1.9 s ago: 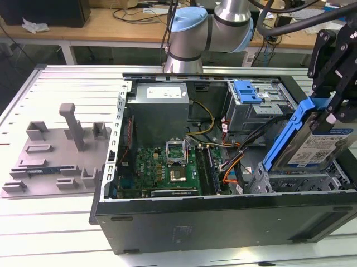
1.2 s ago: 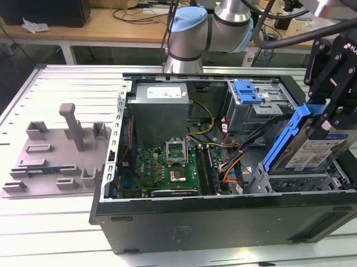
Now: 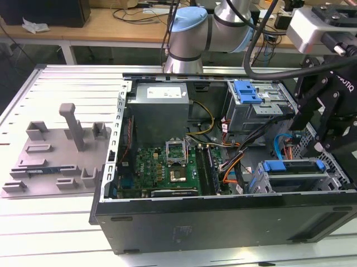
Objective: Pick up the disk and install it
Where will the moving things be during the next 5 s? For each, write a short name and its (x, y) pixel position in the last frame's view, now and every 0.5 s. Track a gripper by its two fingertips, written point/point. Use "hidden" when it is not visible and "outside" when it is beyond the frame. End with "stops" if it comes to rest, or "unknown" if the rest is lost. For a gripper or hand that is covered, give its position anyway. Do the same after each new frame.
gripper: (295, 130)/(306, 151) (294, 128)/(307, 153) (294, 128)/(307, 153) (294, 128)/(307, 153) (294, 128)/(307, 152) (284, 112)/(296, 132) (284, 113)/(297, 132) (286, 116)/(301, 133) (285, 114)/(299, 130) stops

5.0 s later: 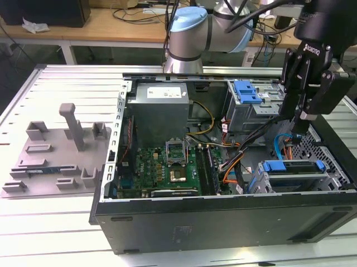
gripper: (285, 115)/(296, 130) (287, 115)/(299, 128) (285, 110)/(298, 118) (286, 107)/(298, 115) (294, 110)/(306, 118) (299, 112)/(312, 120) (298, 114)/(310, 122) (296, 116)/(307, 123) (294, 116)/(305, 122) (293, 118)/(303, 124) (293, 124)/(300, 128)

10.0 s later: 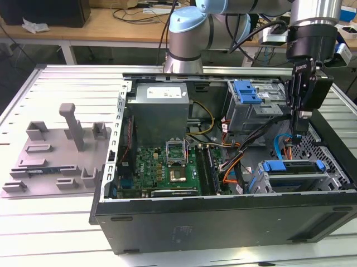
gripper: (296, 129)/(300, 131) (297, 130)/(298, 130) (297, 130)/(298, 130) (297, 132)/(299, 133) (301, 133)/(303, 134) (303, 135)/(305, 136) (303, 135)/(305, 136) (301, 135)/(303, 137) (301, 137)/(303, 139) (305, 139)/(307, 141) (304, 141)/(306, 143)

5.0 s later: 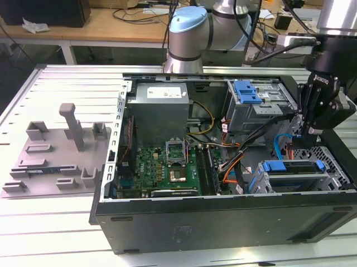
gripper: (304, 141)/(306, 143) (304, 142)/(305, 144) (303, 143)/(304, 145) (303, 143)/(304, 145) (303, 143)/(304, 145) (303, 142)/(304, 145) (304, 142)/(305, 145) (304, 143)/(305, 145) (306, 146)/(307, 148) (307, 148)/(308, 151) (310, 149)/(311, 152)

